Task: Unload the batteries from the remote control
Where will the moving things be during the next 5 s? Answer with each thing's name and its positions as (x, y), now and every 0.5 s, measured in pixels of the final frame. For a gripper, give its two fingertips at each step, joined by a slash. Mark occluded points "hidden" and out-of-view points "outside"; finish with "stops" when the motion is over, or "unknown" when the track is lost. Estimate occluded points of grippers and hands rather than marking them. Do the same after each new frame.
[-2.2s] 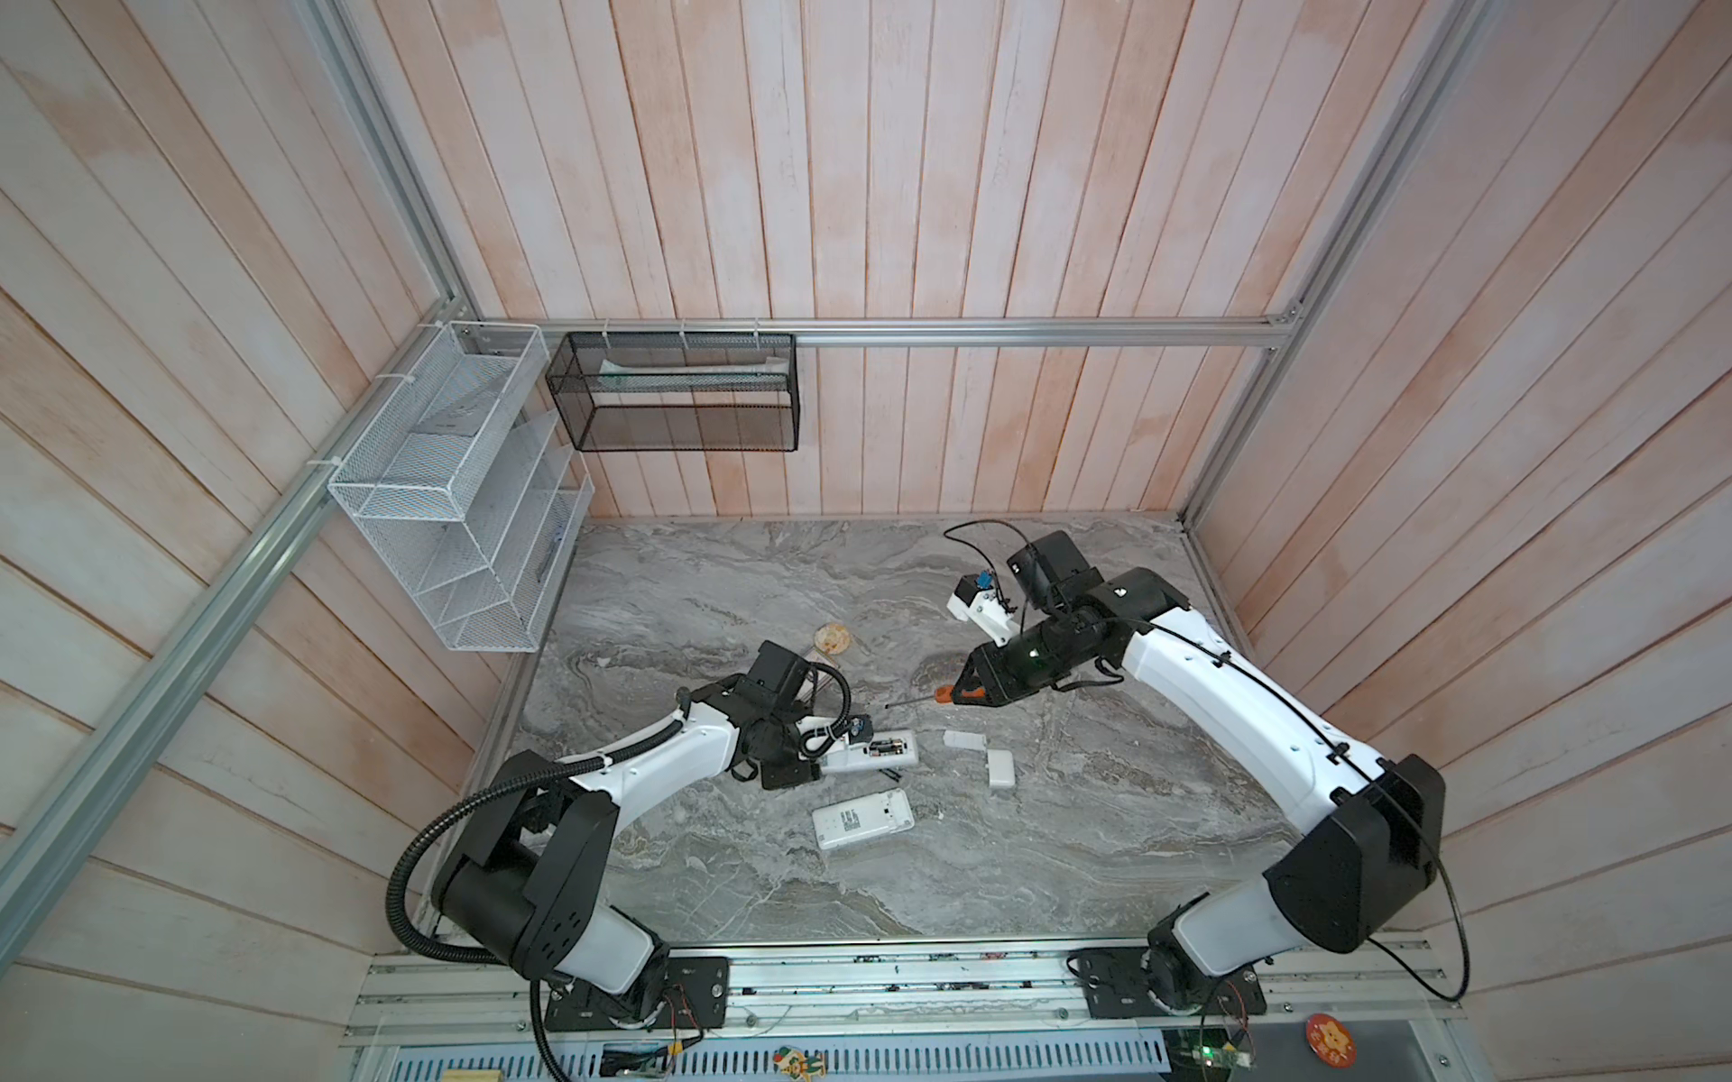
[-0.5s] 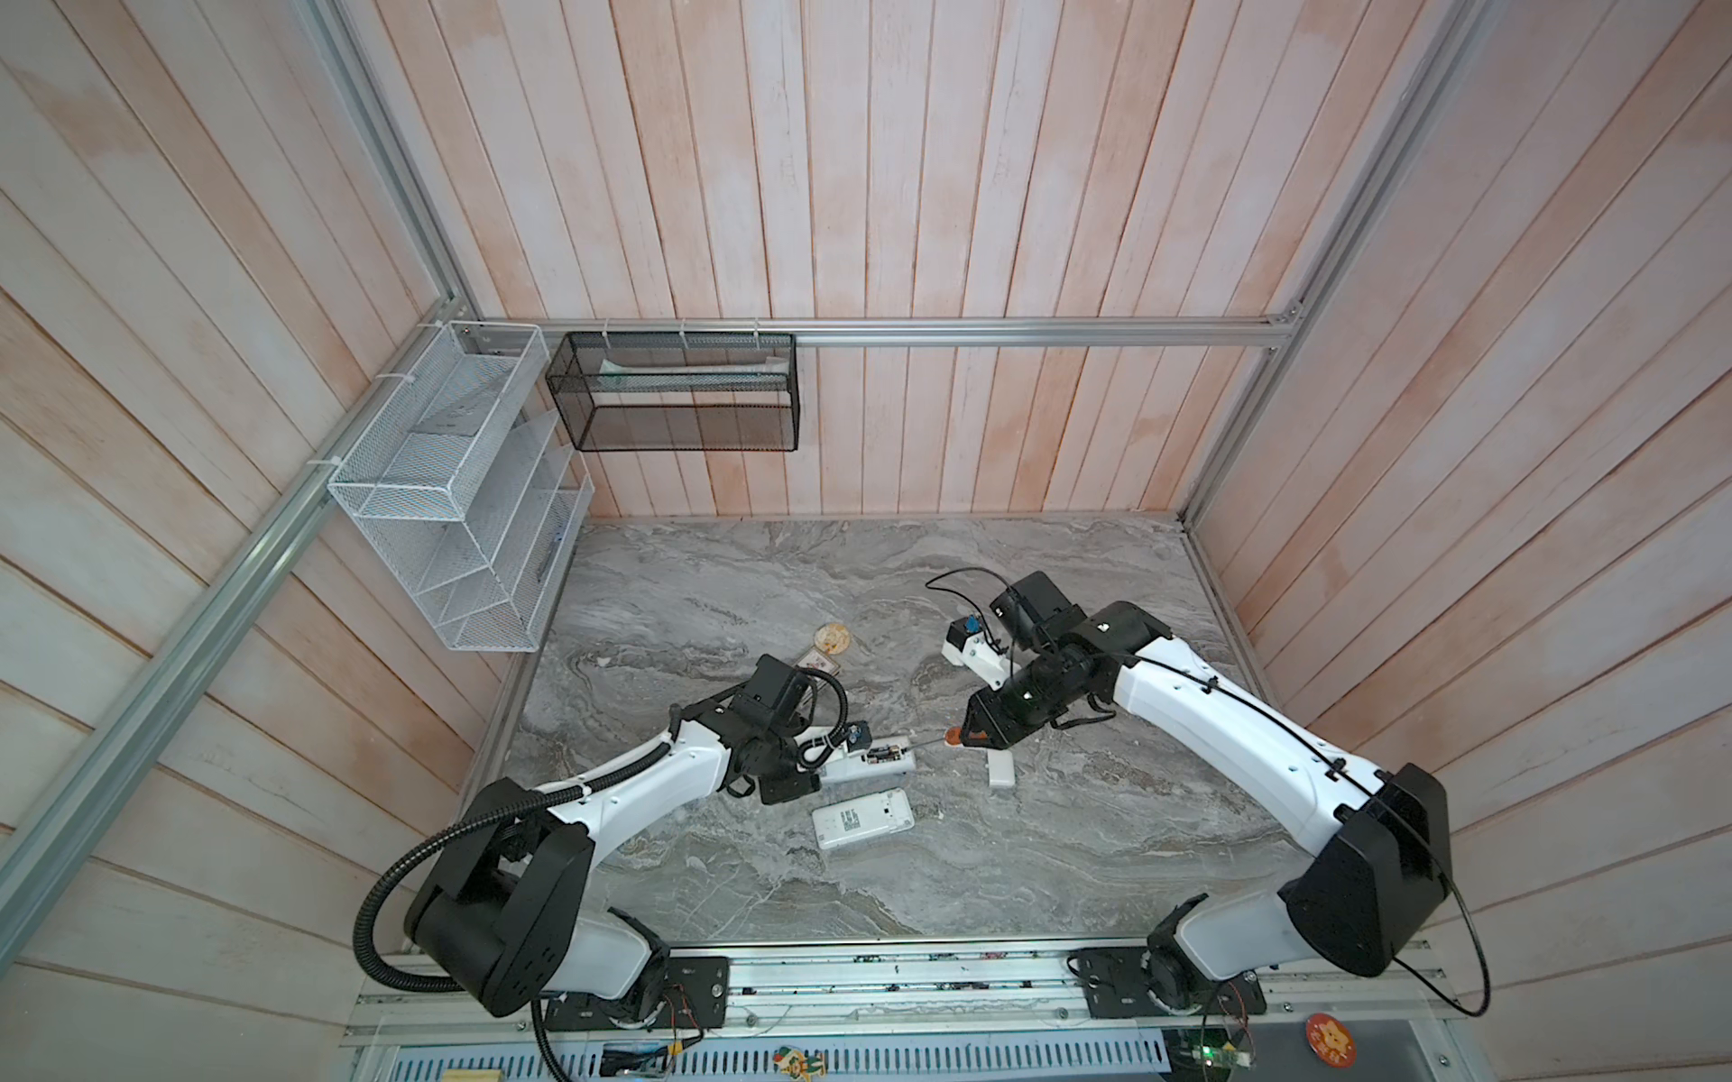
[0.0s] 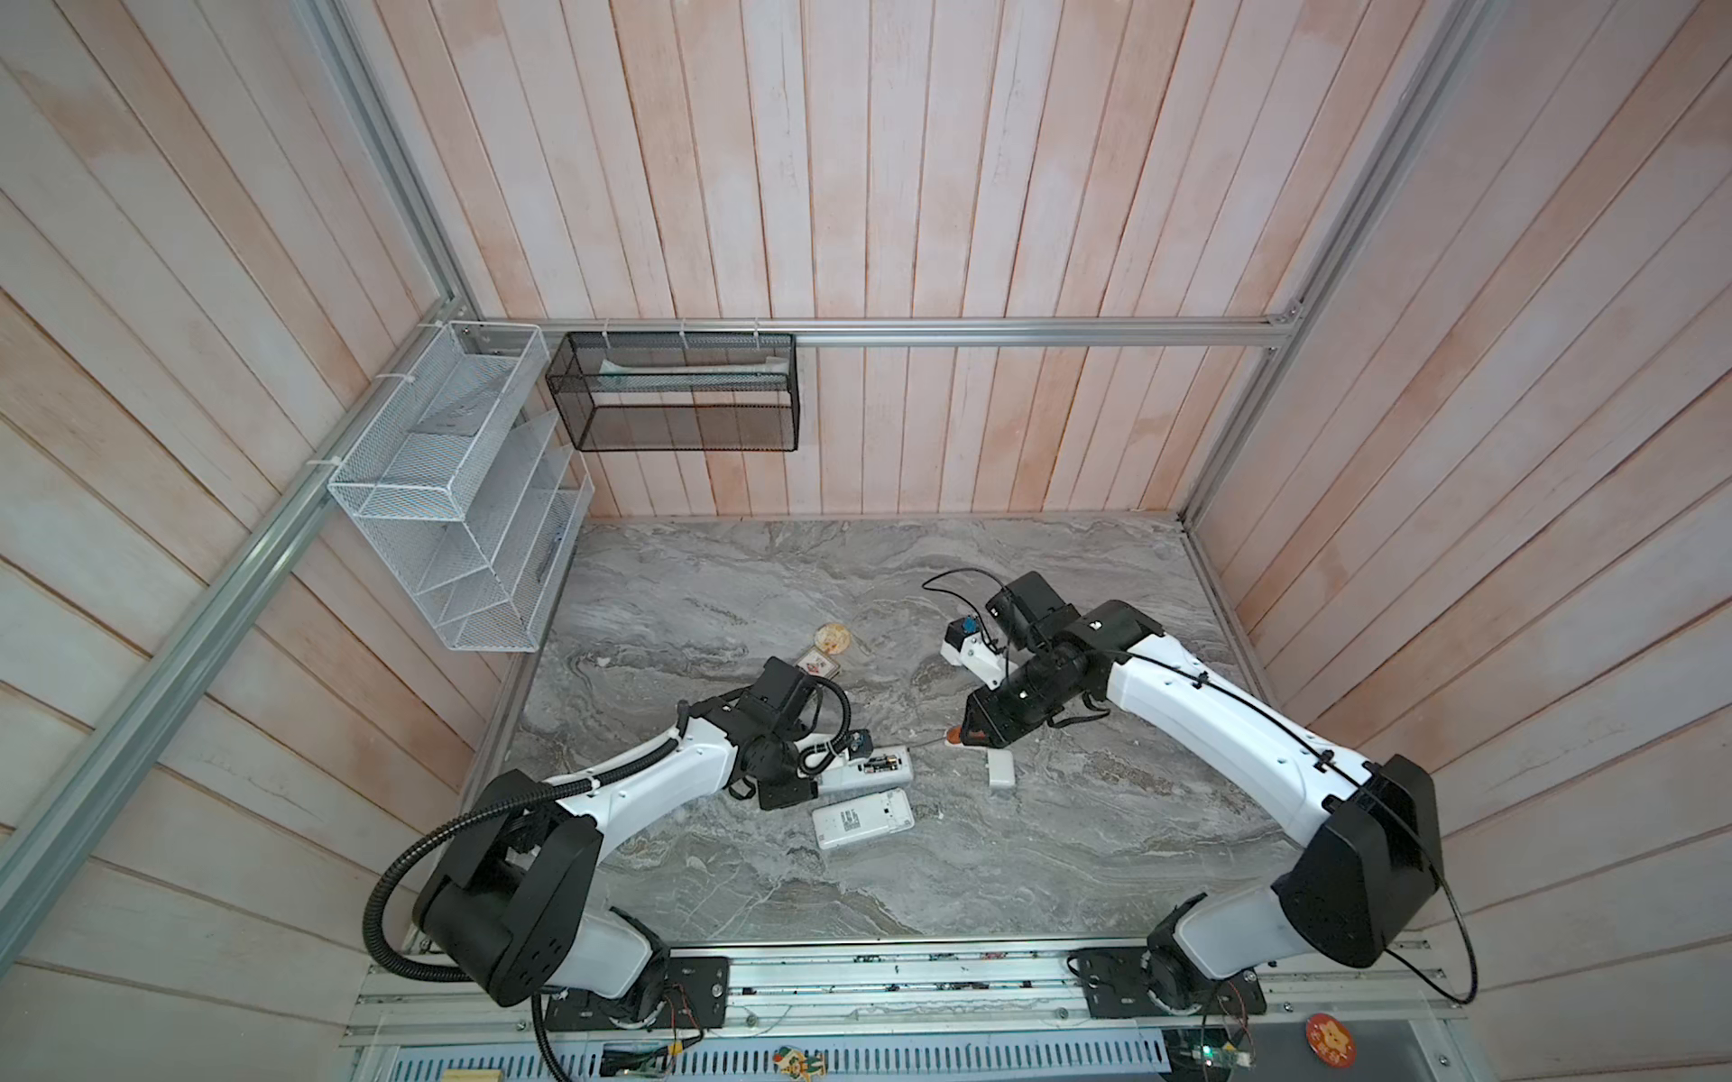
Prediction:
orange-handled screwdriver: (953, 736) (950, 730) (941, 736) (933, 741) (928, 747) (926, 756) (923, 760) (920, 755) (917, 749) (922, 759) (959, 833)
small black battery: (877, 768) (877, 763) (866, 769) (856, 775) (850, 779) (854, 779) (853, 779) (897, 791) (952, 805) (996, 817) hidden
robot's left gripper: (807, 762)/(812, 795) (808, 754)/(813, 787) (787, 751)/(791, 785) (778, 765)/(781, 799) stops
robot's right gripper: (963, 740)/(976, 733) (961, 734)/(974, 727) (957, 724)/(970, 717) (937, 732)/(948, 725) (939, 754)/(950, 747) (936, 762)/(947, 755) (936, 766)/(946, 758) (932, 771)/(942, 765) (915, 752)/(925, 747) (929, 749)/(940, 744) (969, 815)/(981, 812)

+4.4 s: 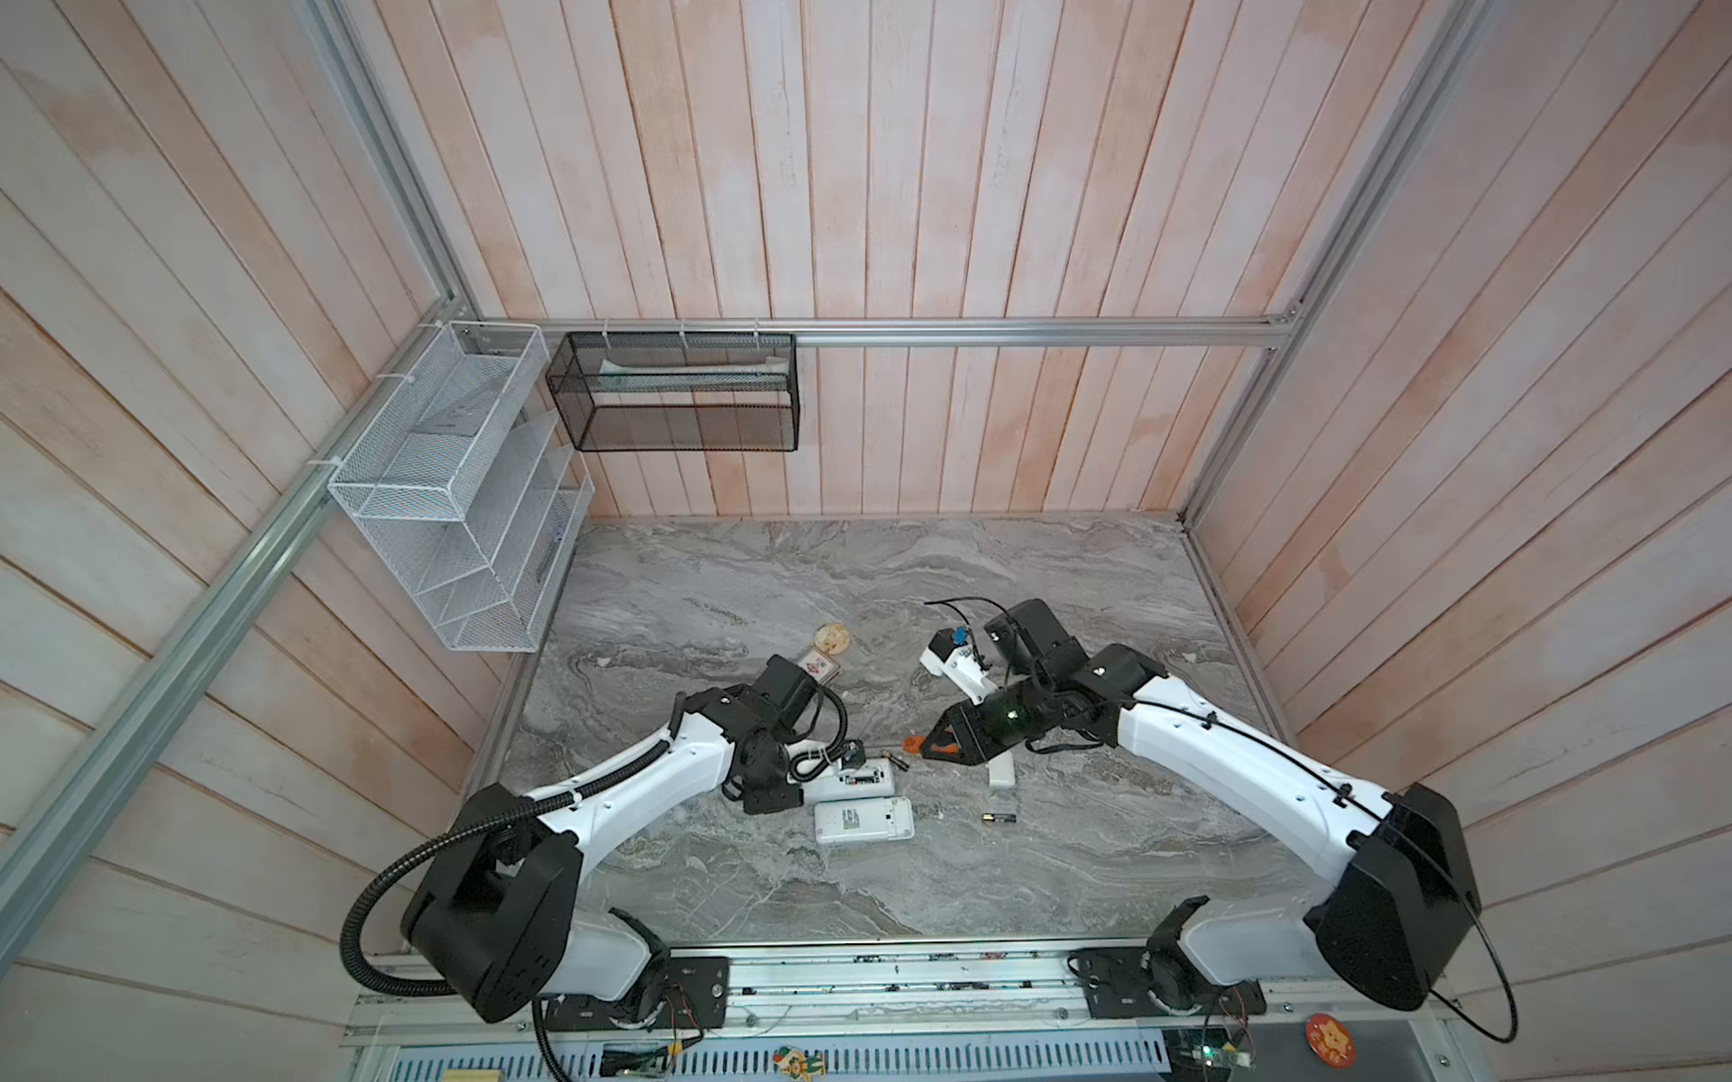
orange-handled screwdriver: (915, 744) (952, 818) (983, 864) (987, 830) (965, 756) (948, 734) (925, 720) (915, 743) (917, 771) stops
small black battery: (996, 817) hidden hidden hidden (1004, 860) stops
robot's right gripper: (923, 751)/(934, 746) (960, 782)/(972, 779) (997, 867)/(1011, 866) (1009, 867)/(1024, 868) (981, 756)/(995, 756) (964, 735)/(978, 734) (930, 718)/(942, 715) (928, 739)/(939, 736) (928, 773)/(939, 771) stops

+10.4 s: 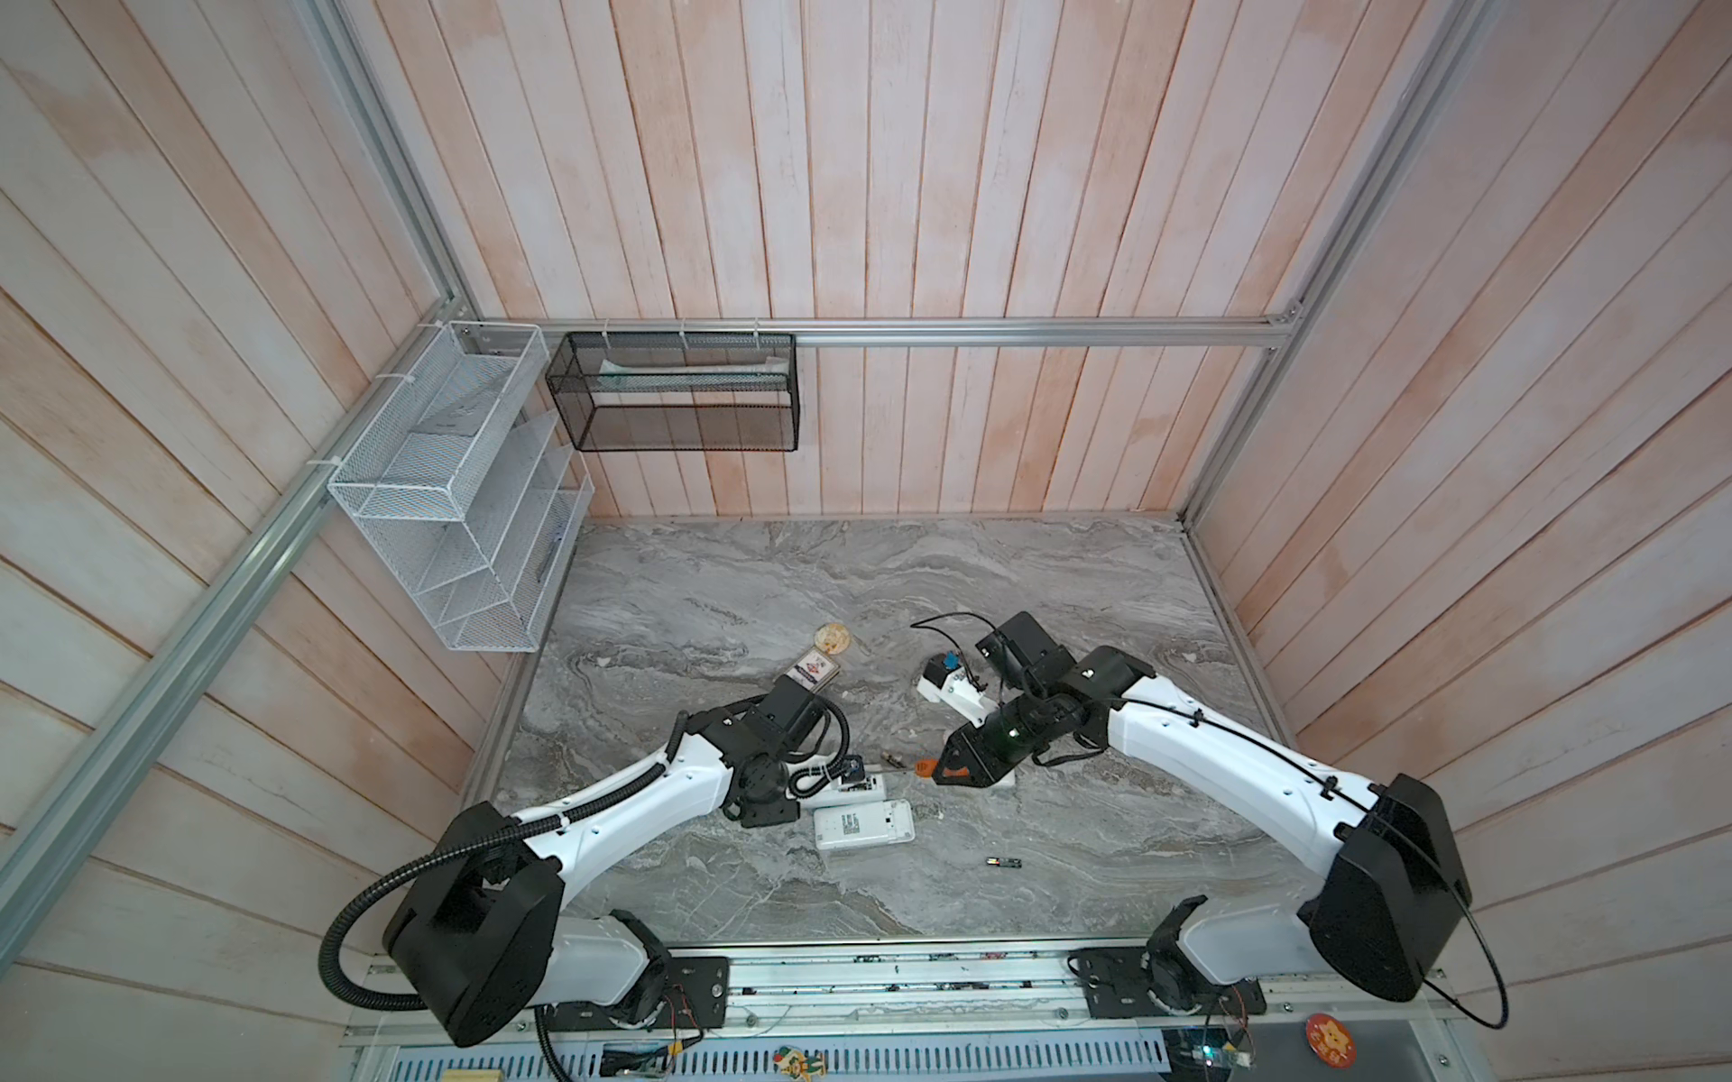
orange-handled screwdriver: (923, 768) (926, 761) (925, 737) (913, 714) (911, 714) (917, 723) (912, 734) (901, 741) (894, 738) (884, 744) (869, 755)
slim white remote with open battery bay: (836, 790) (838, 788) (839, 786) (838, 784) (836, 783) (842, 772) (846, 759) (836, 750) stops
small black battery: (852, 784) (852, 784) (851, 784) (850, 784) (850, 784) (852, 779) (852, 771) (833, 764) (815, 761) stops
robot's left gripper: (780, 775)/(783, 810) (783, 773)/(785, 808) (772, 743)/(785, 811) (754, 754)/(775, 821) (740, 743)/(764, 807) (746, 711)/(775, 770) (765, 687)/(795, 743) (793, 666)/(823, 720) (770, 660)/(810, 711) (725, 693)/(787, 686) (762, 743)/(805, 710)
robot's right gripper: (936, 778)/(946, 771) (943, 776)/(953, 768) (946, 743)/(957, 736) (920, 714)/(931, 708) (921, 721)/(931, 716) (927, 728)/(937, 723) (923, 741)/(934, 736) (903, 747)/(915, 742) (905, 742)/(916, 737) (893, 752)/(905, 748) (873, 759)/(885, 755)

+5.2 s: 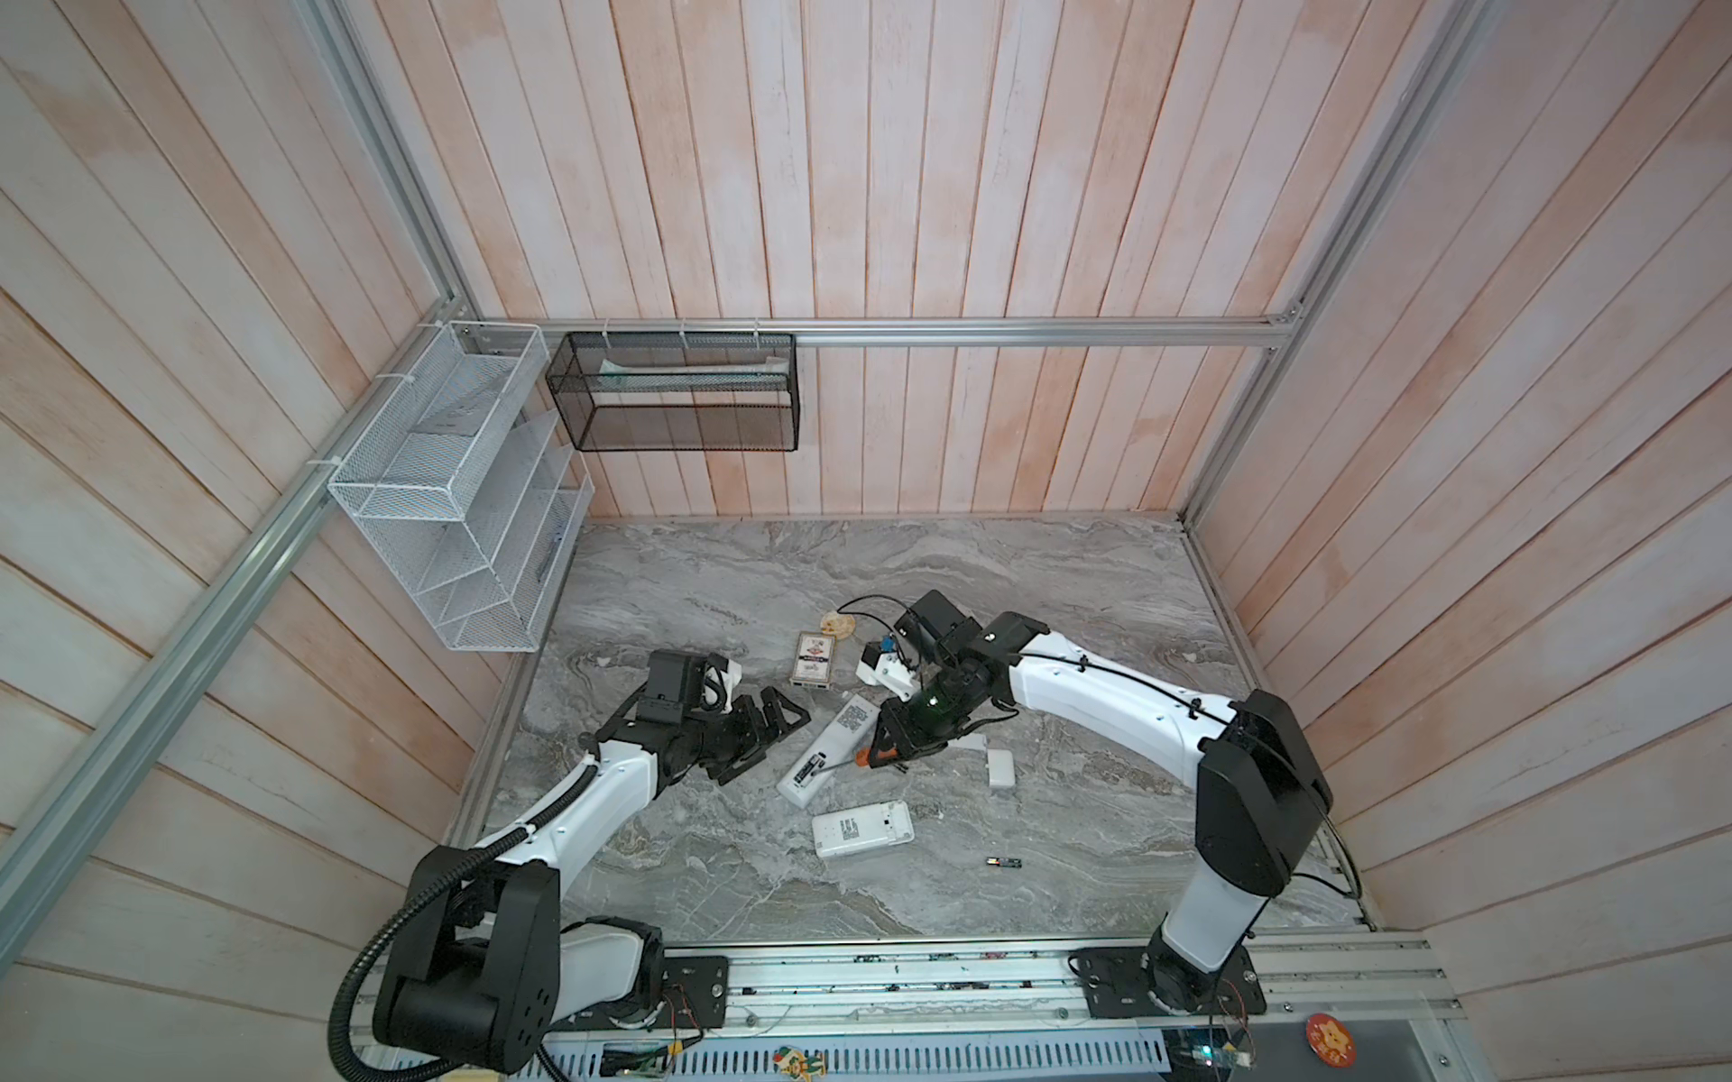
orange-handled screwdriver: (863, 757) (858, 763) (863, 774) (863, 776) (866, 768) (860, 766) (857, 771) (854, 772) (851, 766) (843, 746) (837, 724)
small black battery: (815, 763) (815, 763) (815, 763) (815, 763) (815, 760) (812, 758) (808, 759) (805, 758) (802, 754) (801, 743) (799, 730)
robot's left gripper: (766, 752)/(808, 718) (774, 776)/(809, 743) (777, 781)/(809, 750) (777, 784)/(809, 753) (782, 776)/(812, 746) (783, 769)/(811, 739) (787, 763)/(813, 734) (788, 760)/(813, 731) (788, 759)/(813, 730) (787, 761)/(812, 733) (766, 756)/(791, 725)
robot's right gripper: (871, 763)/(882, 760) (869, 767)/(882, 764) (873, 790)/(884, 785) (874, 793)/(885, 787) (874, 780)/(885, 775) (869, 779)/(881, 773) (866, 787)/(876, 781) (863, 788)/(873, 782) (860, 780)/(870, 773) (852, 752)/(862, 745) (844, 738)/(854, 730)

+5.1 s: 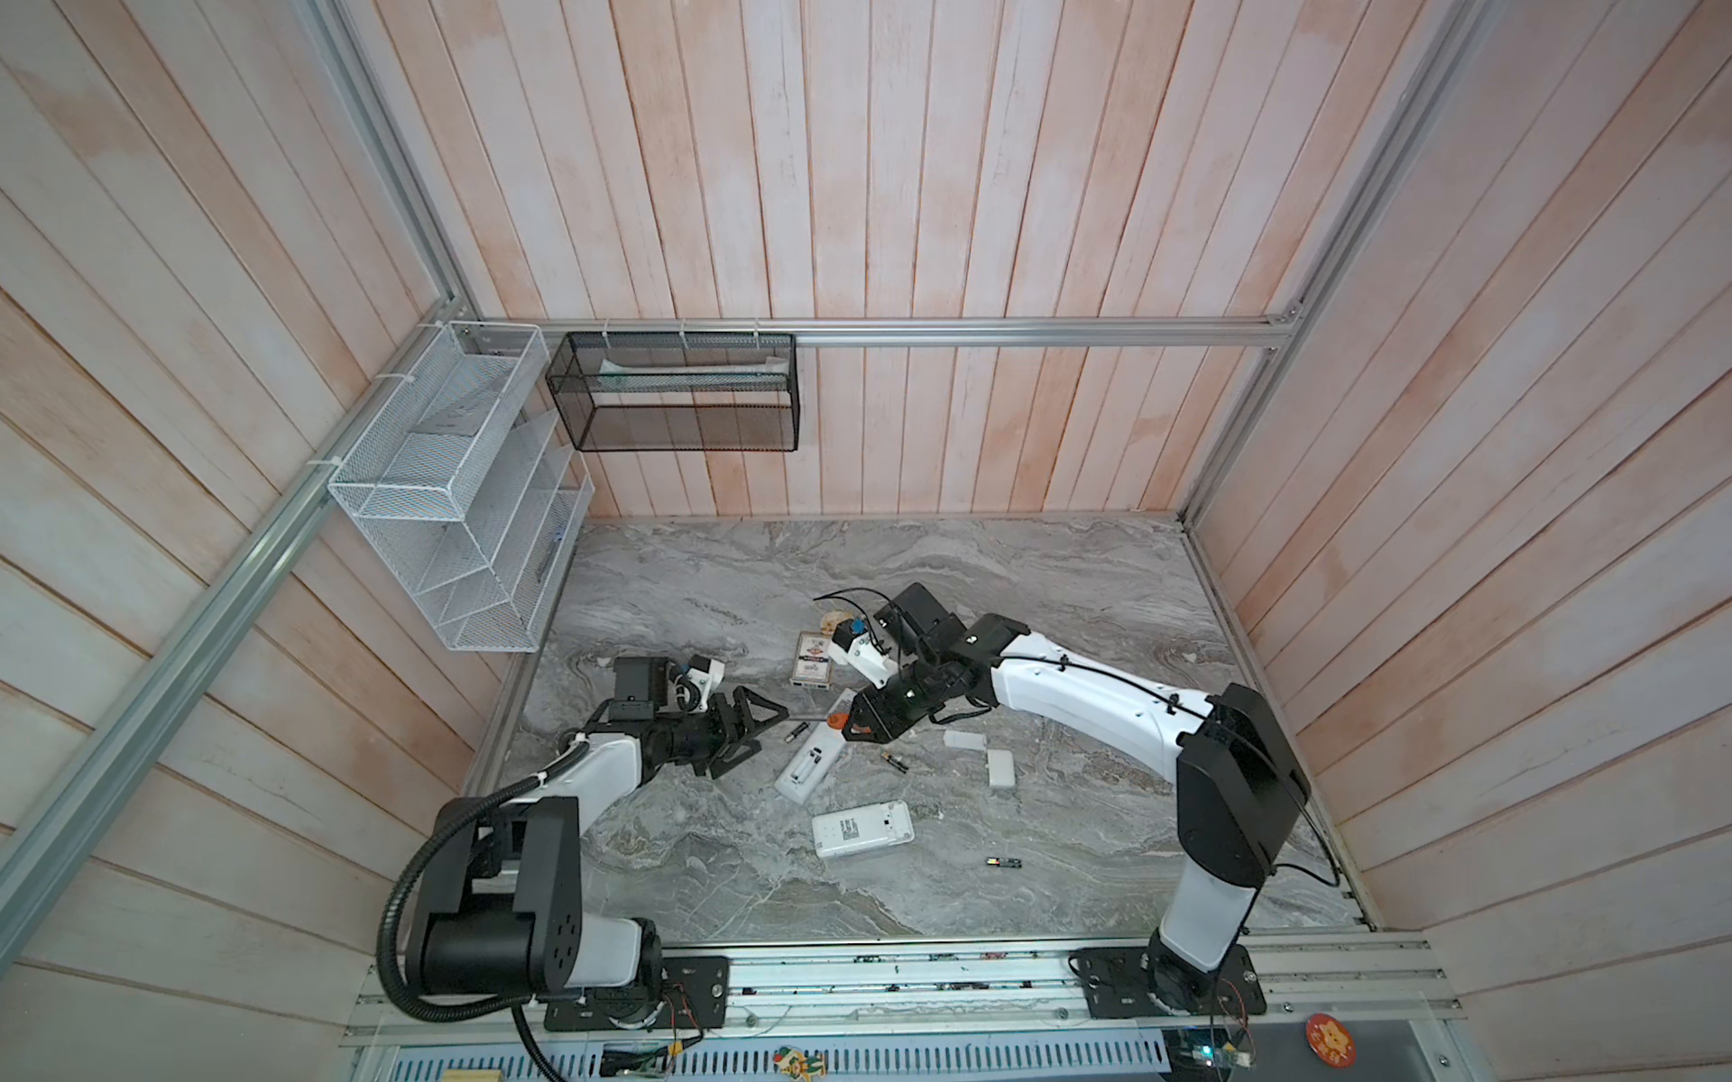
orange-handled screwdriver: (836, 720) (947, 657) (985, 661) (985, 678) (985, 679) stops
robot's left gripper: (761, 744)/(786, 713) (732, 723)/(767, 692) (727, 734)/(764, 698) (727, 730)/(764, 692) (725, 728)/(762, 690) (726, 733)/(762, 694) (725, 731)/(761, 692) (703, 701)/(747, 668) (638, 689)/(694, 659) (604, 679)/(670, 655) (606, 679)/(673, 658)
robot's right gripper: (846, 734)/(856, 727) (958, 669)/(971, 668) (987, 677)/(999, 677) (985, 696)/(997, 696) (981, 709)/(1000, 710) (982, 705)/(1007, 707) (983, 688)/(1018, 692) (1008, 613)/(1045, 616) (1055, 634)/(1106, 628) (1120, 647)/(1174, 651) (1102, 657)/(1152, 658)

